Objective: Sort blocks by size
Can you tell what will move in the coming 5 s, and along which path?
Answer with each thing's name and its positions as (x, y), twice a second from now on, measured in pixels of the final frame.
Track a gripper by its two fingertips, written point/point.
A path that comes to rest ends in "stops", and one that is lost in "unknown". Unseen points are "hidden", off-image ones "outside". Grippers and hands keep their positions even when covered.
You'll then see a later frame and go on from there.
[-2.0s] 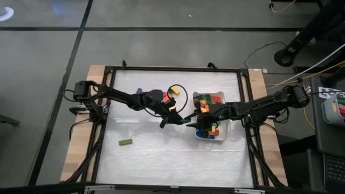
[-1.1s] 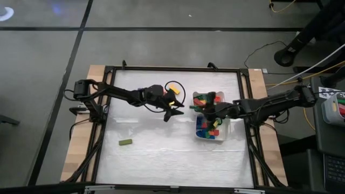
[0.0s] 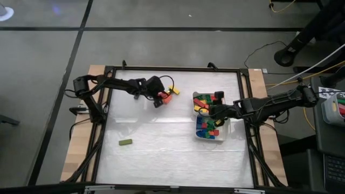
long red block: (163, 95) (163, 96) (162, 96) (170, 103) (176, 117) (177, 121) (178, 121) (179, 122) (180, 122) (190, 113) (199, 105)
robot's left gripper: (161, 92)/(163, 97) (157, 95)/(159, 100) (159, 95)/(161, 98) (168, 98)/(169, 101) (175, 118)/(174, 121) (175, 122)/(173, 125) (176, 121)/(175, 124) (176, 121)/(175, 124) (178, 118)/(176, 123) (179, 113)/(177, 119) (177, 105)/(177, 111)
robot's right gripper: (207, 109)/(207, 104) (206, 110)/(206, 105) (202, 112)/(202, 108) (197, 113)/(197, 108) (185, 118)/(185, 113) (182, 125)/(181, 120) (180, 123)/(179, 118) (179, 122)/(179, 120) (180, 122)/(179, 120) (190, 110)/(189, 108) (203, 105)/(202, 102)

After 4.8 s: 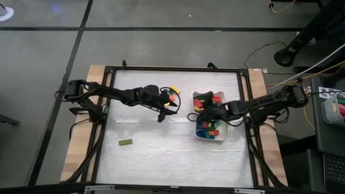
long orange block: (169, 100) (169, 100) (169, 100) (169, 100) (169, 100) (169, 100) (170, 101) (173, 108) (177, 118) (179, 121) (183, 123)
robot's left gripper: (177, 107)/(177, 113) (176, 104)/(177, 110) (173, 99)/(174, 105) (170, 97)/(171, 102) (168, 97)/(169, 103) (168, 98)/(169, 103) (167, 100)/(168, 104) (173, 109)/(173, 112) (178, 120)/(177, 123) (179, 122)/(178, 124) (180, 123)/(179, 127)
robot's right gripper: (201, 105)/(200, 103) (203, 104)/(203, 101) (203, 105)/(203, 100) (203, 105)/(202, 100) (203, 105)/(202, 100) (203, 105)/(202, 100) (198, 104)/(198, 98) (188, 119)/(187, 113) (182, 124)/(180, 119) (180, 124)/(179, 119) (181, 125)/(180, 121)

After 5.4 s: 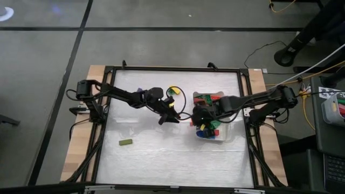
long orange block: (195, 123) hidden (206, 106) hidden hidden hidden hidden hidden hidden (210, 105) (210, 105)
small green block: (171, 92) (171, 92) (171, 92) (171, 92) (171, 92) (171, 92) (171, 92) (171, 91) (172, 88) (173, 86) (175, 81)
robot's left gripper: (180, 120)/(179, 124) (180, 116)/(179, 120) (180, 113)/(180, 117) (180, 99)/(179, 104) (177, 91)/(176, 96) (177, 90)/(176, 96) (174, 89)/(174, 94) (172, 89)/(173, 95) (173, 91)/(173, 93) (176, 87)/(176, 89) (179, 79)/(179, 80)
robot's right gripper: (196, 125)/(195, 122) (208, 127)/(207, 123) (216, 110)/(215, 106) (214, 106)/(214, 102) (214, 107)/(214, 101) (219, 106)/(220, 99) (214, 103)/(216, 96) (210, 103)/(212, 96) (203, 100)/(204, 93) (187, 85)/(188, 78) (181, 77)/(183, 70)

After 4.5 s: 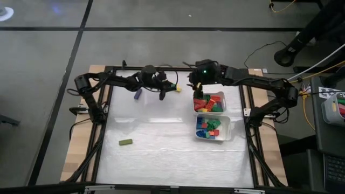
small green block: (173, 86) (175, 81) (176, 80) (178, 84) (178, 86) (179, 87) (179, 87) hidden hidden hidden hidden
robot's left gripper: (176, 87)/(176, 89) (179, 79)/(179, 80) (179, 79)/(179, 79) (181, 87)/(181, 87) (181, 88)/(180, 88) (181, 88)/(180, 89) (181, 89)/(180, 89) (181, 89)/(179, 90) (173, 96)/(169, 97) stops
robot's right gripper: (187, 85)/(188, 78) (181, 77)/(183, 70) (180, 89)/(180, 82) (179, 88)/(179, 80) (178, 90)/(178, 82) (176, 91)/(176, 84) (177, 91)/(176, 85) (181, 93)/(180, 88) (204, 108)/(204, 104) (212, 116)/(213, 112) (214, 122)/(215, 118)

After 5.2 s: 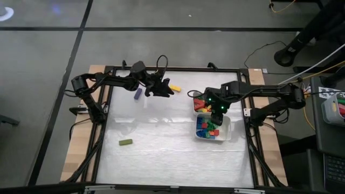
long purple block: (138, 94) (138, 94) (138, 94) (138, 94) (138, 94) (138, 94) (140, 93) (151, 88) (172, 86) (195, 95) (198, 99)
robot's left gripper: (173, 95)/(170, 97) (172, 88)/(169, 91) (161, 65)/(159, 70) (140, 75)/(143, 79) (135, 90)/(139, 93) (135, 94)/(139, 97) (134, 95)/(137, 98) (149, 91)/(150, 92) (168, 89)/(169, 91) (194, 97)/(195, 100) (200, 100)/(201, 104)
robot's right gripper: (213, 121)/(215, 116) (213, 120)/(215, 115) (212, 121)/(216, 115) (202, 119)/(205, 112) (196, 115)/(199, 108) (196, 115)/(199, 107) (196, 115)/(199, 107) (196, 113)/(198, 105) (193, 92)/(196, 82) (193, 82)/(198, 73) (193, 82)/(198, 73)

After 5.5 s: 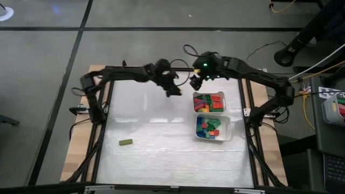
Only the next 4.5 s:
long yellow block: hidden hidden (175, 88) (175, 88) (176, 88) (185, 92) (195, 95) (204, 99) (211, 105) (218, 110)
robot's left gripper: (182, 92)/(183, 96) (156, 85)/(157, 90) (134, 85)/(137, 90) (122, 86)/(125, 90) (118, 90)/(121, 94) (118, 90)/(121, 95) (118, 90)/(121, 95) (116, 92)/(119, 97) (119, 100)/(120, 106) (123, 120)/(123, 127)
robot's right gripper: (191, 78)/(196, 71) (176, 85)/(179, 78) (174, 92)/(177, 85) (177, 91)/(179, 86) (178, 92)/(179, 89) (185, 92)/(186, 89) (190, 96)/(191, 93) (212, 104)/(213, 101) (216, 107)/(218, 101) (215, 107)/(218, 100)

